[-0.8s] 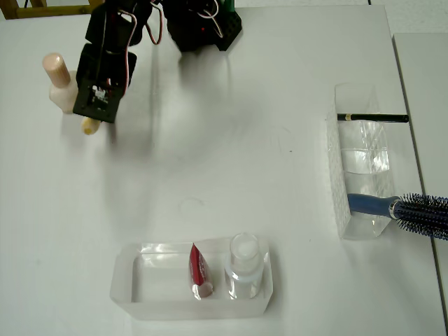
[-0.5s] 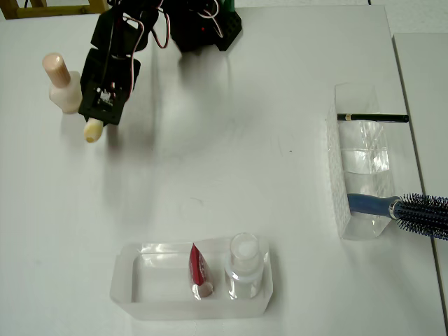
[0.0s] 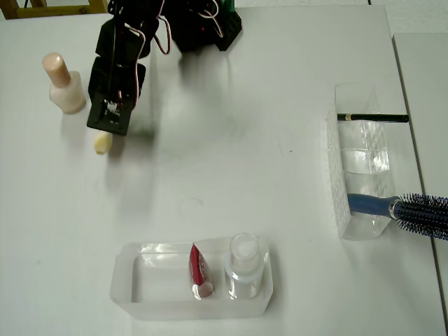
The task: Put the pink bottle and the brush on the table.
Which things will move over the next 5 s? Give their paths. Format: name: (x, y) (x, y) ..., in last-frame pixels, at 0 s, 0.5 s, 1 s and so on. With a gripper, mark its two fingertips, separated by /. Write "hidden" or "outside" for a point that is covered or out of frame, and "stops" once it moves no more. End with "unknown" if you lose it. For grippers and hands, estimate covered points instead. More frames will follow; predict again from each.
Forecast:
makeup brush with black and gold handle: (113, 106) (106, 116) (101, 121) (96, 127) stops
gripper: (98, 130)/(101, 130) (92, 139)/(94, 139) (87, 141)/(103, 146) (82, 141)/(124, 153) (82, 145)/(131, 166) (108, 152)/(145, 170) (185, 144)/(188, 143) (198, 127)/(198, 127) (200, 123)/(200, 123) stops

